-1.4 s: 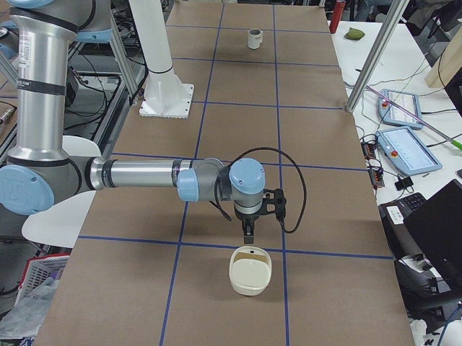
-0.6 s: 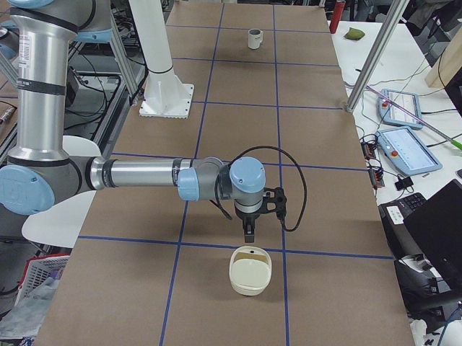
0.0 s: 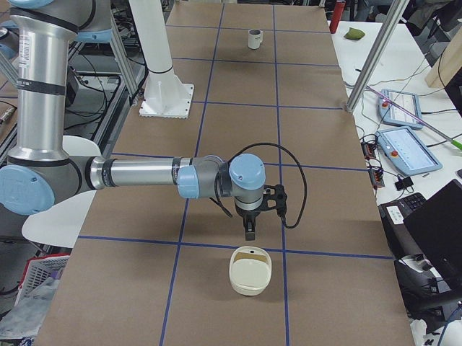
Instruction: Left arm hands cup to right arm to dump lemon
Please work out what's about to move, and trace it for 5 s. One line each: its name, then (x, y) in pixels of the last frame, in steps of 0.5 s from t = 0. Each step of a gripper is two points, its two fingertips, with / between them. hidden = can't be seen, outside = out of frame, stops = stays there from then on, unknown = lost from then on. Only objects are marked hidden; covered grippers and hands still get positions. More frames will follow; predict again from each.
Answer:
white mug: (255, 39) (255, 39) (255, 39) (255, 39) (255, 39) (255, 39) (257, 37) (263, 33) (269, 29) (273, 29) (277, 33)
robot's left gripper: outside/(268, 1) (264, 7)/(267, 12) (256, 20)/(261, 26) (253, 27)/(258, 33) (252, 30)/(256, 37) (250, 34)/(254, 40) (252, 38)/(252, 39) (254, 34)/(255, 34) (263, 27)/(264, 27) (274, 22)/(274, 22) (279, 23)/(280, 24)
robot's right gripper: (249, 209)/(250, 235) (249, 208)/(251, 234) (249, 208)/(251, 234) (249, 208)/(250, 234) (249, 209)/(251, 234) (249, 209)/(251, 234) (249, 208)/(251, 234) (249, 208)/(251, 233) (250, 203)/(252, 228) (258, 183)/(260, 208) (275, 154)/(278, 176)

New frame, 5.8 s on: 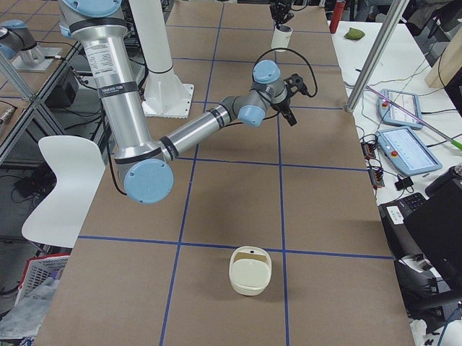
white mug: (282, 38) (285, 47) (285, 53) (285, 58) (281, 63) (276, 67) (274, 68) (272, 69) (271, 69) stops
robot's left gripper: (276, 34)/(277, 34) (279, 44)/(280, 44) (280, 50)/(281, 51) (280, 54)/(280, 54) (276, 59)/(276, 59) (271, 62)/(271, 63) (267, 63)/(267, 64) (266, 63)/(267, 64) (266, 64)/(266, 65) (263, 67)/(263, 67) (260, 67)/(261, 67)
robot's right gripper: (282, 110)/(293, 125) (278, 87)/(292, 100) (268, 75)/(282, 86) (261, 73)/(276, 82) stops

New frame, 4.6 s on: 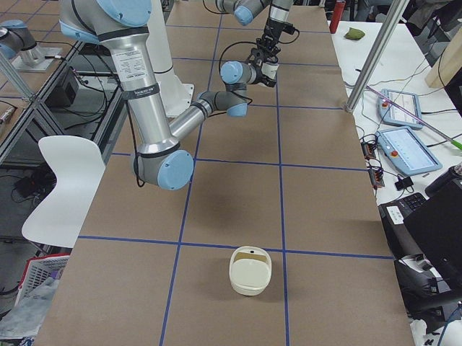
white mug: (269, 70) (269, 70) (268, 70) (268, 70) (268, 70) (268, 71) (268, 74) (274, 86) (285, 106) (300, 137) (299, 166)
robot's left gripper: (262, 67)/(262, 67) (260, 67)/(261, 67) (260, 67)/(260, 67) (260, 67)/(261, 67) (260, 67)/(261, 67) (259, 66)/(262, 68) (256, 61)/(267, 67) (258, 57)/(271, 64) (259, 55)/(273, 61) stops
robot's right gripper: (259, 73)/(274, 82) (259, 73)/(274, 82) (259, 73)/(273, 82) (258, 72)/(273, 81) (259, 72)/(273, 81) (259, 72)/(273, 81) (259, 74)/(272, 82) (260, 83)/(273, 92) (276, 104)/(288, 114) (293, 135)/(304, 148) (300, 164)/(309, 182)

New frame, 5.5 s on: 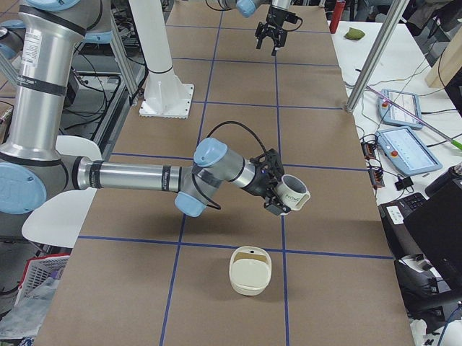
white mug: (292, 192) (271, 208) (269, 204) (270, 197) (271, 194) (272, 195) (272, 196) (271, 193) (269, 191) (268, 191) (268, 200)
lemon slices: hidden (267, 211) (268, 205) (269, 199) (269, 195) (270, 194) (271, 194) (269, 191) (268, 189) (267, 187) hidden
robot's left gripper: (259, 52)/(273, 58) (260, 51)/(273, 57) (260, 51)/(273, 57) (261, 50)/(275, 56) (261, 50)/(275, 56) (263, 49)/(277, 55) (265, 47)/(279, 52) (266, 46)/(280, 51) stops
robot's right gripper: (284, 190)/(290, 210) (266, 204)/(269, 227) (263, 203)/(265, 228) (265, 192)/(266, 218) (271, 184)/(273, 210) (273, 188)/(274, 214) (271, 180)/(270, 205) (266, 176)/(266, 200) (265, 175)/(264, 198) (267, 175)/(265, 195) (268, 186)/(265, 206)

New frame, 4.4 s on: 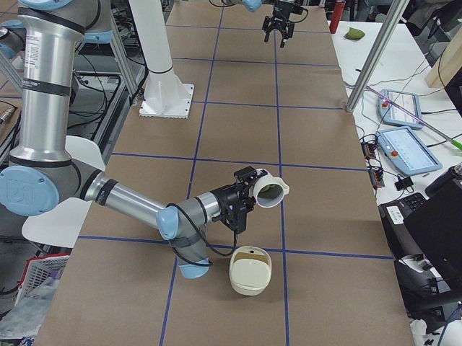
white mug: (269, 189) (268, 198) (267, 206) (262, 211) (261, 213) (261, 214) (261, 215) (263, 213) (260, 214) (258, 214) (257, 216)
robot's right gripper: (267, 173)/(265, 194) (268, 183)/(265, 203) (267, 190)/(264, 209) (263, 196)/(258, 214) (263, 199)/(258, 216) (263, 201)/(258, 216) (264, 203)/(259, 216) (267, 202)/(260, 212) (267, 201)/(260, 210) (262, 205)/(256, 211) (260, 209)/(253, 213)

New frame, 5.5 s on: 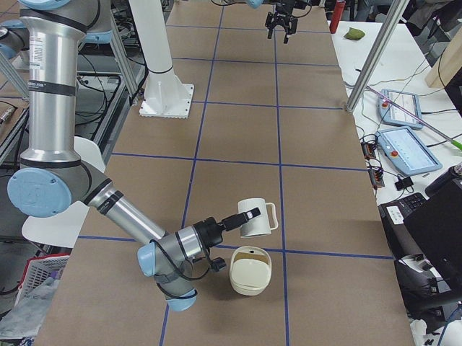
white mug: (256, 218) (256, 216) (257, 215) (256, 214) (256, 215) (254, 215) (253, 214) (254, 210) (255, 206) (259, 211) (262, 216)
robot's right gripper: (260, 210)/(253, 213) (260, 209)/(253, 210) (262, 208)/(255, 207) (262, 208)/(254, 205) (260, 210)/(253, 205) (260, 211)/(252, 204) (258, 210)/(251, 203) (258, 201)/(253, 201) (256, 195)/(254, 203) (257, 197)/(257, 212) (260, 203)/(262, 224)

